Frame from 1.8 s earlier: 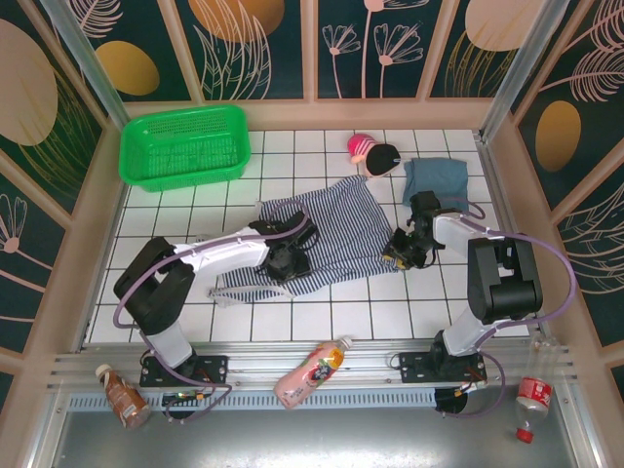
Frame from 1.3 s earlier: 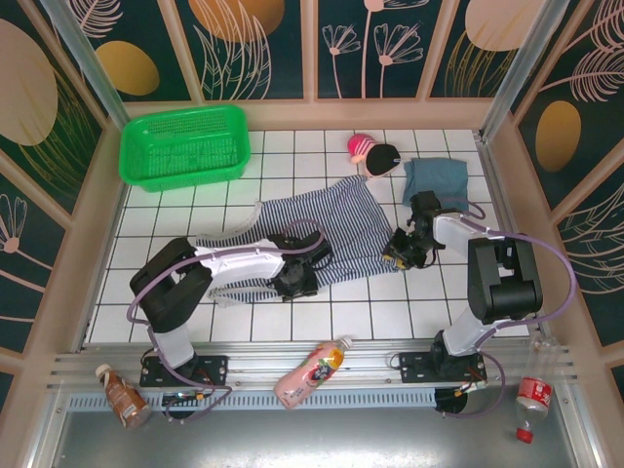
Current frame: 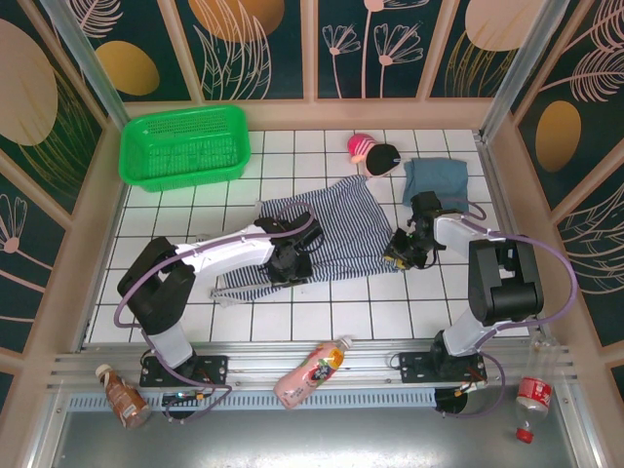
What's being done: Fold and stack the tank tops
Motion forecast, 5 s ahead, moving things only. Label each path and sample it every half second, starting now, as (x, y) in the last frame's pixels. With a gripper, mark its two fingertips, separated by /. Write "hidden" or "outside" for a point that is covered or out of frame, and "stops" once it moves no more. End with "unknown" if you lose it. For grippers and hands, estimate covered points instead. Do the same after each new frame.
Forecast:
blue and white striped tank top: (307, 239) (307, 238) (306, 237) (305, 236) (305, 236) (304, 236) (301, 234) (301, 236) (301, 248) (301, 260) (301, 265)
robot's left gripper: (297, 283)/(299, 282) (294, 273)/(296, 272) (288, 266)/(291, 265) (279, 263)/(289, 261) (280, 255)/(296, 251) (293, 270)/(306, 267) (270, 265)/(286, 262) (243, 284)/(259, 281) (234, 301)/(250, 297) (220, 300)/(239, 295) (239, 228)/(259, 226)
robot's right gripper: (387, 258)/(393, 263) (388, 258)/(393, 262) (387, 251)/(393, 256) (385, 229)/(390, 234) (392, 220)/(396, 223) (374, 243)/(376, 245) (376, 236)/(379, 237) (376, 258)/(379, 259) (388, 283)/(391, 284) (391, 274)/(398, 277) (373, 212)/(388, 213)

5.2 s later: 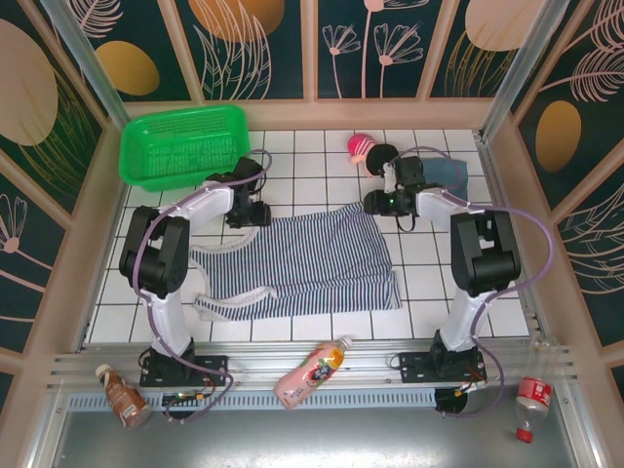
robot's left gripper: (244, 223)/(263, 222) (254, 220)/(266, 220) (261, 218)/(261, 218) (258, 215)/(259, 215) (255, 237)/(257, 237) (256, 258)/(259, 257) (252, 266)/(260, 264) (253, 233)/(264, 231) (253, 248)/(264, 246) stops
robot's right gripper: (368, 206)/(382, 206) (362, 203)/(371, 203) (364, 200)/(366, 200) (371, 204)/(371, 204) (373, 223)/(373, 223) (375, 246)/(376, 246) (380, 255)/(387, 256) (357, 222)/(368, 221) (350, 237)/(359, 233) (361, 231)/(363, 231) (385, 232)/(387, 232)

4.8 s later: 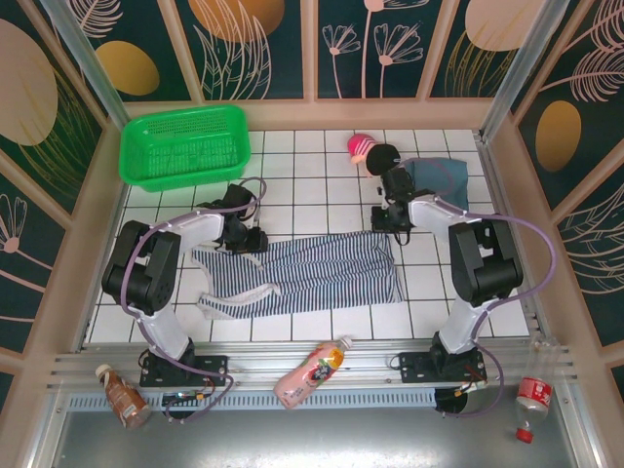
blue and white striped tank top: (300, 275) (301, 274) (303, 274) (305, 274) (307, 274) (308, 273) (306, 274) (305, 275) (305, 275) (310, 272) (314, 261)
robot's left gripper: (252, 250)/(262, 249) (252, 249)/(263, 249) (244, 246)/(258, 245) (197, 248)/(215, 244) (191, 251)/(205, 245) (192, 259)/(202, 255) (188, 251)/(198, 248) (191, 245)/(204, 240) (200, 235)/(216, 228) (243, 260)/(254, 255) (269, 218)/(279, 216)
robot's right gripper: (379, 226)/(381, 226) (389, 230)/(395, 231) (367, 227)/(374, 227) (370, 250)/(376, 251) (373, 250)/(379, 250) (377, 251)/(382, 251) (379, 256)/(384, 257) (378, 265)/(382, 266) (359, 230)/(369, 227) (355, 266)/(362, 258) (359, 286)/(365, 278)

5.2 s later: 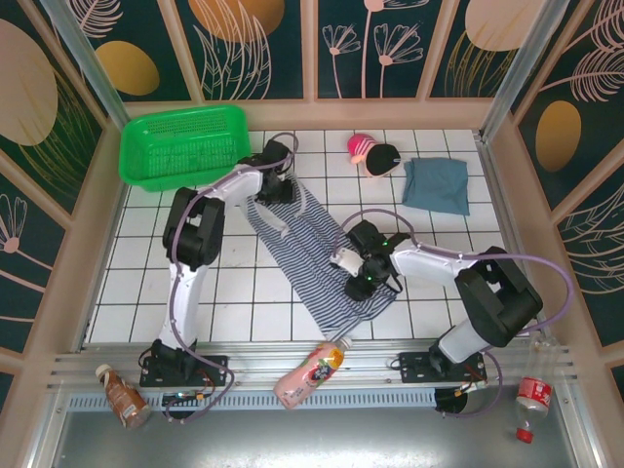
blue and white striped tank top: (316, 255) (314, 248) (312, 241) (312, 240) (312, 240) (313, 240) (310, 233) (306, 220) (299, 214) (296, 205) (295, 196)
robot's left gripper: (278, 200)/(289, 199) (290, 177)/(301, 177) (293, 169)/(310, 169) (279, 181)/(297, 181) (269, 204)/(287, 205) (266, 204)/(285, 205) (267, 205)/(286, 205) (247, 205)/(267, 204) (231, 217)/(251, 214) (239, 227)/(258, 224) (245, 230)/(262, 227)
robot's right gripper: (352, 294)/(357, 285) (340, 286)/(347, 273) (347, 311)/(349, 290) (337, 311)/(335, 289) (335, 307)/(335, 299) (337, 307)/(337, 306) (329, 268)/(329, 268) (313, 237)/(313, 236) (299, 221)/(299, 220) (293, 212)/(293, 210) (292, 199)/(293, 198)

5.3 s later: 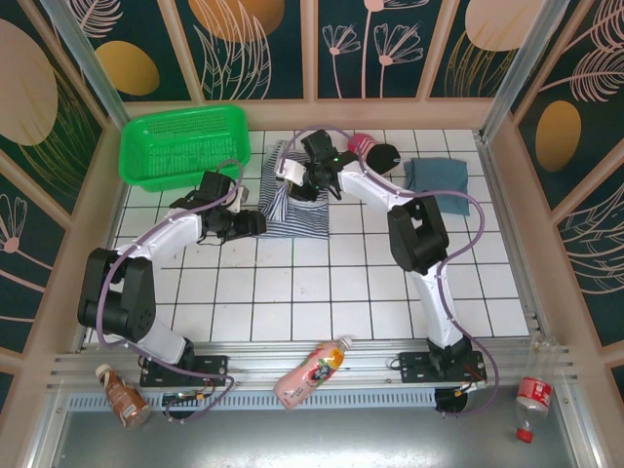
robot's left gripper: (246, 231)/(263, 228) (251, 227)/(266, 224) (265, 219)/(279, 220) (262, 210)/(271, 212) (264, 199)/(265, 200) (262, 203)/(276, 204) (272, 212)/(282, 212) (276, 201)/(276, 201) (262, 186)/(262, 186) (254, 183)/(266, 184) (247, 179)/(262, 178)
robot's right gripper: (292, 193)/(294, 188) (297, 184)/(302, 173) (318, 210)/(324, 195) (316, 207)/(321, 193) (313, 195)/(314, 193) (318, 196)/(319, 194) (319, 197)/(320, 195) (320, 199)/(321, 198) (323, 197)/(324, 195) (324, 187)/(328, 182) (332, 191)/(341, 182)

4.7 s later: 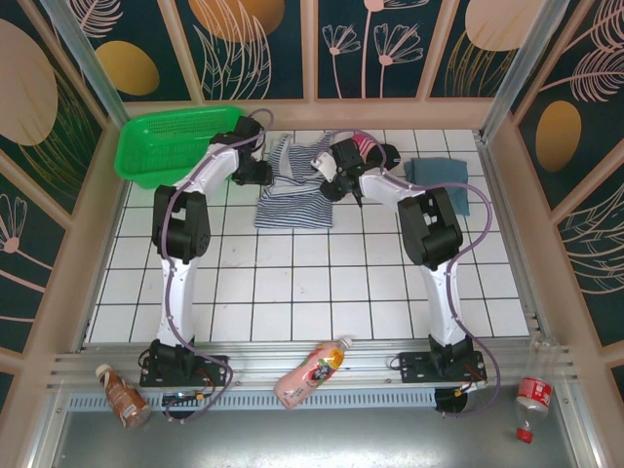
blue and white striped tank top: (296, 182) (296, 182) (296, 182) (296, 181) (294, 194) (291, 216) (284, 252) (280, 258) (282, 246) (280, 241) (278, 240)
robot's left gripper: (251, 181)/(265, 181) (252, 179)/(268, 179) (246, 190)/(267, 189) (242, 198)/(264, 196) (238, 203)/(260, 200) (225, 187)/(248, 185) (220, 183)/(244, 182) (228, 197)/(251, 195) (225, 198)/(247, 197) (237, 226)/(254, 221) (243, 238)/(254, 236)
robot's right gripper: (327, 189)/(334, 183) (332, 192)/(343, 182) (301, 227)/(308, 208) (296, 231)/(300, 212) (301, 223)/(301, 218) (291, 244)/(291, 242) (283, 280)/(283, 279) (285, 237)/(285, 236) (284, 222)/(285, 221) (288, 222)/(293, 215) (301, 215)/(309, 208)

